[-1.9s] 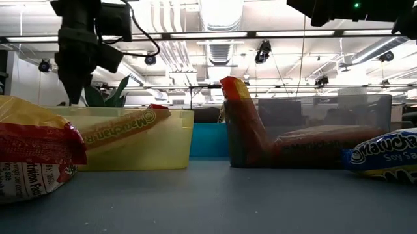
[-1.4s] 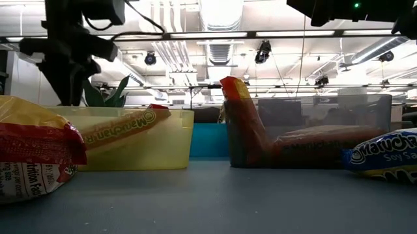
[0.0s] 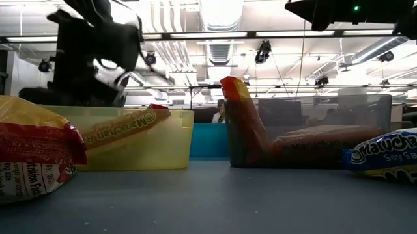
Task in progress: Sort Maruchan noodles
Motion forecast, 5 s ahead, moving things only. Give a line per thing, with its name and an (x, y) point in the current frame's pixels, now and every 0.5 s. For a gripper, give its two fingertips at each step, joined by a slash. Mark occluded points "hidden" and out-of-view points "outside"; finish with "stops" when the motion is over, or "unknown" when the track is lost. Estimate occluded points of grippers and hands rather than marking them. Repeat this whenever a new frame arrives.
yellow translucent plastic bin: (120, 138) (120, 138) (120, 138) (120, 138) (120, 138) (120, 138) (90, 105) (69, 85) (66, 90) (64, 95) (64, 95)
red and yellow Maruchan ramen packet: hidden hidden hidden hidden hidden hidden (83, 144) (89, 144) (97, 144) (106, 144) (106, 144)
robot's left gripper: (66, 137)/(66, 137) (105, 91)/(105, 91) (121, 70)/(121, 70) (103, 85)/(103, 85) (103, 116)/(96, 119) (80, 128)/(70, 135) (67, 137)/(57, 145) (70, 138)/(63, 144) (97, 117)/(97, 117) (119, 62)/(119, 62) (112, 84)/(112, 84)
robot's right gripper: (282, 14)/(282, 14) (270, 13)/(270, 13) (233, 33)/(233, 33) (215, 43)/(215, 43) (216, 46)/(216, 46) (218, 51)/(218, 51) (219, 53)/(219, 53) (219, 53)/(219, 53) (219, 53)/(219, 53) (204, 47)/(204, 47) (181, 66)/(181, 66)

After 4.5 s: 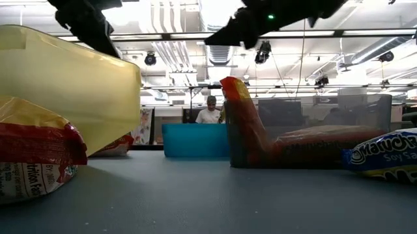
yellow translucent plastic bin: (64, 95) (64, 95) (64, 95) (64, 95) (101, 128) (118, 138) (122, 139) stops
robot's left gripper: (119, 62)/(119, 62) (112, 84)/(112, 84) (93, 82)/(93, 82) (106, 92)/(106, 92) (140, 99)/(140, 99) (120, 127)/(120, 127) (129, 109)/(129, 109) (122, 113)/(122, 113) (119, 120)/(118, 119) (116, 135)/(113, 136) (112, 137)/(112, 141)
robot's right gripper: (204, 47)/(204, 47) (181, 66)/(181, 66) (190, 66)/(190, 66) (194, 69)/(194, 69) (195, 70)/(195, 70) (196, 71)/(196, 71) (195, 70)/(195, 70) (213, 82)/(213, 82) (226, 59)/(226, 59) (242, 52)/(242, 52) (242, 53)/(242, 53)

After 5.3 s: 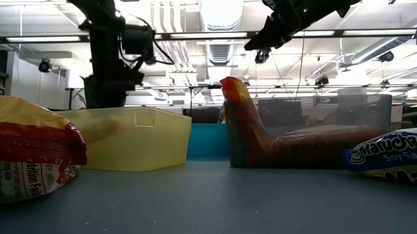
robot's left gripper: (107, 120)/(112, 122) (111, 120)/(124, 122) (103, 134)/(115, 140) (97, 142)/(106, 151) (103, 140)/(105, 143) (118, 108)/(118, 108) (146, 49)/(146, 49) (140, 73)/(140, 73) (132, 110)/(132, 110) (132, 129)/(132, 129) (129, 138)/(129, 138)
robot's right gripper: (242, 53)/(242, 53) (243, 54)/(243, 54) (243, 54)/(243, 54) (243, 55)/(243, 55) (243, 55)/(243, 55) (243, 55)/(243, 55) (243, 55)/(243, 55) (240, 52)/(240, 52) (210, 67)/(210, 67) (178, 80)/(178, 80) (164, 101)/(164, 101)

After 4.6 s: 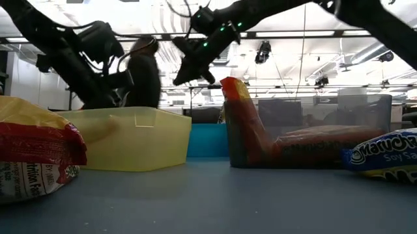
robot's left gripper: (129, 133)/(129, 133) (131, 138)/(131, 138) (132, 148)/(132, 148) (136, 152)/(136, 152) (137, 150)/(137, 150) (138, 150)/(138, 150) (139, 148)/(139, 148) (140, 144)/(140, 144) (134, 116)/(134, 116) (129, 82)/(129, 82) (131, 86)/(131, 86)
robot's right gripper: (174, 85)/(174, 85) (162, 102)/(162, 102) (159, 106)/(164, 110) (152, 113)/(163, 122) (150, 118)/(161, 124) (147, 126)/(156, 132) (147, 124)/(150, 127) (147, 124)/(147, 124) (147, 110)/(147, 110) (145, 85)/(145, 85) (152, 86)/(152, 86)

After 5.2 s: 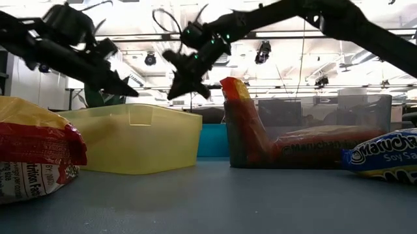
robot's left gripper: (137, 94)/(137, 94) (146, 127)/(146, 127) (142, 150)/(142, 150) (143, 158)/(143, 158) (144, 157)/(144, 157) (144, 156)/(144, 156) (147, 153)/(147, 153) (148, 152)/(148, 152) (148, 150)/(148, 150) (144, 136)/(144, 136) (141, 111)/(141, 111)
robot's right gripper: (167, 99)/(167, 99) (176, 118)/(177, 119) (172, 123)/(179, 129) (165, 126)/(178, 136) (154, 122)/(162, 134) (154, 127)/(159, 133) (149, 127)/(158, 137) (151, 131)/(158, 137) (152, 132)/(156, 136) (153, 131)/(155, 133) (154, 119)/(156, 122)

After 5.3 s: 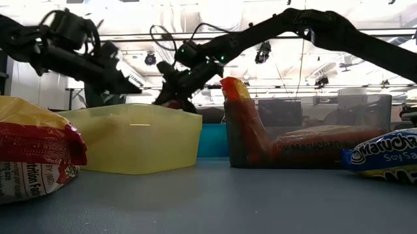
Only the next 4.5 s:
red and yellow Maruchan ramen packet: (152, 124) (146, 72) (153, 53) (166, 66) (160, 75) (159, 110) (159, 118) stops
robot's left gripper: (140, 92)/(140, 92) (133, 78)/(133, 78) (132, 81)/(132, 81) (132, 82)/(132, 82) (132, 82)/(132, 82) (132, 85)/(132, 85) (132, 85)/(132, 85) (132, 85)/(132, 85) (133, 85)/(133, 85) (134, 81)/(134, 81)
robot's right gripper: (153, 108)/(155, 111) (156, 63)/(156, 66) (168, 37)/(163, 39) (181, 53)/(174, 53) (175, 66)/(165, 64) (176, 70)/(159, 67) (174, 70)/(158, 67) (200, 33)/(195, 35) (253, 69)/(253, 69) (312, 107)/(312, 107)

